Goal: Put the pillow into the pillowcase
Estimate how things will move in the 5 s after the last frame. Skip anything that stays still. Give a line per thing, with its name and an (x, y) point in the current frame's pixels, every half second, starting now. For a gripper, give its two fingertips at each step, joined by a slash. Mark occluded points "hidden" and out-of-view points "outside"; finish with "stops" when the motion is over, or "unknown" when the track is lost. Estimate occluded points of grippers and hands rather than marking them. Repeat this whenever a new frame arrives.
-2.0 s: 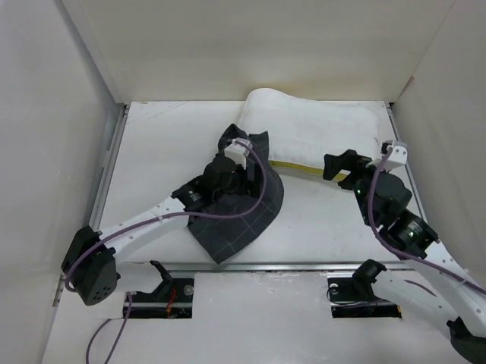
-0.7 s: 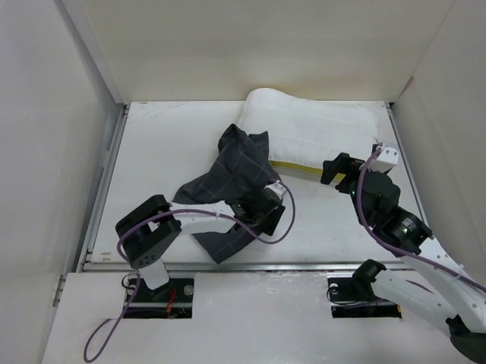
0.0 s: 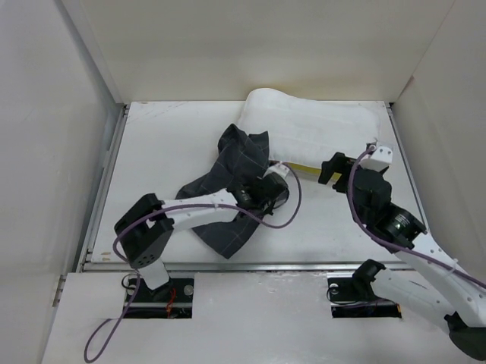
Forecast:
dark grey checked pillowcase: (235, 193) (238, 192) (232, 190) (211, 158) (179, 181) (201, 189) (244, 182) (247, 170) (249, 158) (246, 136) (208, 140)
robot's left gripper: (267, 202)/(268, 202) (259, 158)/(260, 158) (242, 151)/(243, 151) (185, 123)/(186, 123) outside (175, 116)/(211, 116) (208, 202)/(236, 204) (217, 233)/(242, 233) (224, 213)/(225, 212) (149, 88)/(151, 88) (101, 52)/(103, 51)
robot's right gripper: (324, 161)/(352, 168) (300, 175)/(327, 176) (265, 183)/(286, 172) (233, 114)/(233, 114) (150, 116)/(150, 116) (223, 140)/(223, 140) (305, 138)/(305, 138) (306, 138)/(306, 138) (310, 137)/(310, 137) (371, 79)/(371, 79) (362, 23)/(362, 23)

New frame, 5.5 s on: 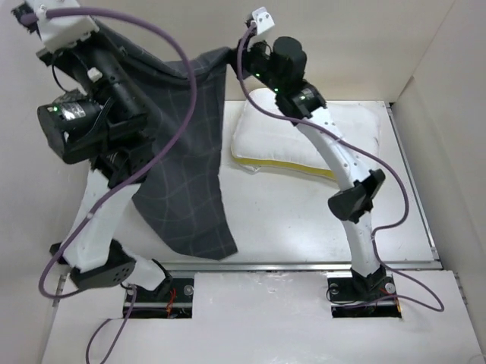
white pillow with yellow edge: (308, 136) (308, 136) (308, 136) (308, 136) (308, 136) (308, 136) (308, 136) (308, 136) (324, 136) stops
dark grey checked pillowcase: (175, 144) (189, 114) (206, 156) (217, 170) (226, 179) (226, 180) (225, 180) (194, 178) (180, 183) stops
robot's left gripper: (65, 17)/(67, 16) (90, 47)/(92, 46) (208, 170)/(209, 169) (219, 231)/(220, 230) (213, 218)/(240, 217) (197, 164)/(222, 158) (191, 161)/(209, 156) (152, 160)/(157, 155) (154, 156)/(177, 144) (193, 125)/(220, 124) (217, 149)/(243, 150)
robot's right gripper: (226, 50)/(226, 50) (253, 22)/(253, 22) (270, 164)/(270, 164) (294, 155)/(295, 155) (299, 136)/(323, 139) (323, 133)/(350, 138) (321, 136)/(346, 141) (312, 147)/(335, 153) (320, 135)/(344, 138) (293, 124)/(317, 121) (278, 117)/(301, 116)

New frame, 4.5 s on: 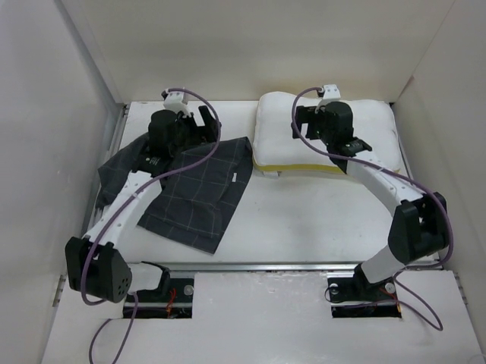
white pillow with yellow edge: (324, 136) (324, 136) (332, 136) (342, 137) (344, 149) (348, 161) (344, 173) (327, 192) (308, 191) (293, 173) (285, 163)
dark grey checked pillowcase: (177, 184) (177, 184) (177, 184) (177, 184) (177, 184) (177, 184) (177, 183) (176, 182) (173, 181) (171, 177) (169, 175)
robot's left gripper: (194, 125)/(220, 124) (217, 149)/(243, 150) (202, 189)/(227, 190) (212, 189)/(213, 189) (209, 181)/(221, 181) (212, 190)/(220, 190) (213, 188)/(214, 188) (213, 176)/(214, 176) (217, 174)/(218, 174) (218, 182)/(219, 181) (218, 186)/(219, 186)
robot's right gripper: (293, 124)/(317, 121) (278, 117)/(301, 116) (273, 131)/(282, 131) (305, 132)/(305, 132) (317, 149)/(317, 149) (324, 160)/(324, 160) (313, 172)/(313, 172) (286, 206)/(286, 206) (258, 203)/(258, 203) (239, 166)/(239, 166) (237, 161)/(237, 161)

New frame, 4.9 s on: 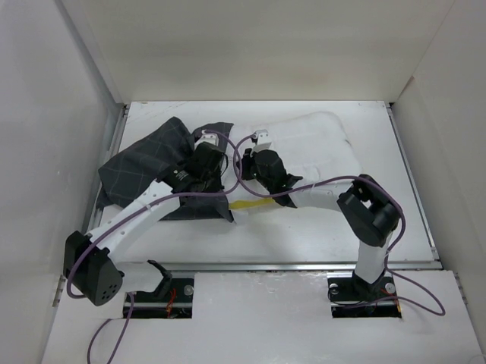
white pillow with yellow edge: (287, 162) (279, 164) (279, 164) (279, 164) (274, 162) (270, 162) (269, 164) (273, 175) (275, 182) stops
dark grey checked pillowcase: (169, 174) (171, 177) (170, 180) (170, 180) (165, 180) (161, 180) (160, 182) (161, 175) (162, 169) (161, 170) (165, 168)
robot's left gripper: (217, 184)/(218, 184) (223, 181)/(229, 181) (216, 158)/(244, 156) (194, 121)/(220, 119) (209, 129)/(217, 130) (198, 128)/(218, 129) (204, 135)/(208, 135) (220, 133)/(221, 133) (249, 128)/(254, 129) (218, 136)/(239, 140) (219, 140)/(220, 140)
robot's right gripper: (238, 161)/(238, 161) (222, 168)/(228, 168) (249, 154)/(271, 154) (257, 135)/(278, 129) (242, 153)/(258, 145) (246, 149)/(246, 149) (245, 150)/(245, 150) (246, 154)/(246, 154) (251, 153)/(251, 153) stops

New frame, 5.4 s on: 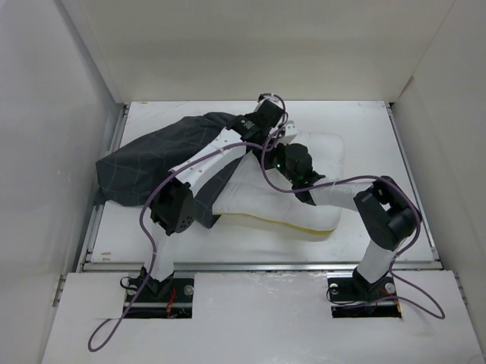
white pillow with yellow edge: (280, 182) (291, 183) (292, 184) (292, 184) (291, 181) (260, 166) (248, 164) (256, 171) (253, 170) (253, 170) (260, 169)
dark grey checked pillowcase: (175, 162) (186, 160) (186, 159) (186, 159) (184, 157) (174, 195) (170, 219) (172, 224) (172, 224) (172, 224) (170, 215)
robot's left gripper: (250, 143)/(252, 143) (243, 158)/(270, 165) (203, 214)/(231, 209) (208, 224)/(232, 215) (217, 211)/(218, 211) (258, 210)/(259, 210) (248, 220)/(275, 226) (234, 182)/(263, 177) (155, 172)/(176, 156) (164, 159)/(186, 146) (188, 155)/(189, 155)
robot's right gripper: (253, 149)/(253, 149) (270, 147)/(272, 148) (256, 165)/(279, 156) (254, 208)/(271, 190) (259, 188)/(259, 188) (247, 159)/(247, 159) (248, 193)/(256, 191) (242, 155)/(268, 149) (218, 149)/(239, 137) (217, 167)/(234, 154) (234, 159)/(234, 159)

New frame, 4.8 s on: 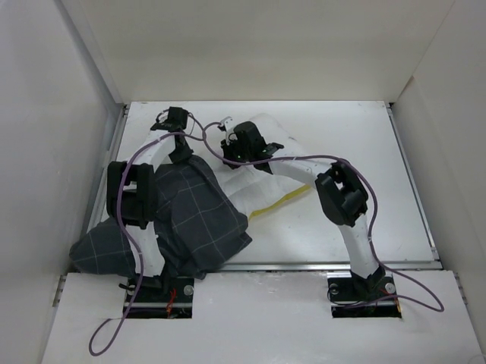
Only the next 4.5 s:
white pillow with yellow edge: (253, 170) (269, 168) (269, 199) (272, 208) (279, 204) (290, 199) (294, 197) (295, 196) (296, 193) (297, 191)
dark grey checked pillowcase: (172, 224) (169, 203) (172, 172) (173, 164) (182, 160) (194, 155) (197, 154) (197, 153) (196, 150) (195, 148)
robot's left gripper: (182, 162)/(184, 161) (211, 121)/(212, 120) (244, 120)/(265, 123) (228, 152)/(248, 157) (258, 144)/(259, 144) (256, 172)/(280, 182) (216, 199)/(244, 197) (206, 222)/(231, 215) (209, 209)/(227, 203) (223, 188)/(224, 188)
robot's right gripper: (225, 160)/(226, 160) (247, 149)/(247, 149) (255, 167)/(255, 167) (262, 166)/(262, 166) (261, 162)/(261, 162) (280, 156)/(281, 156) (263, 165)/(286, 158) (257, 215)/(276, 198) (266, 198)/(266, 198) (264, 189)/(264, 189)

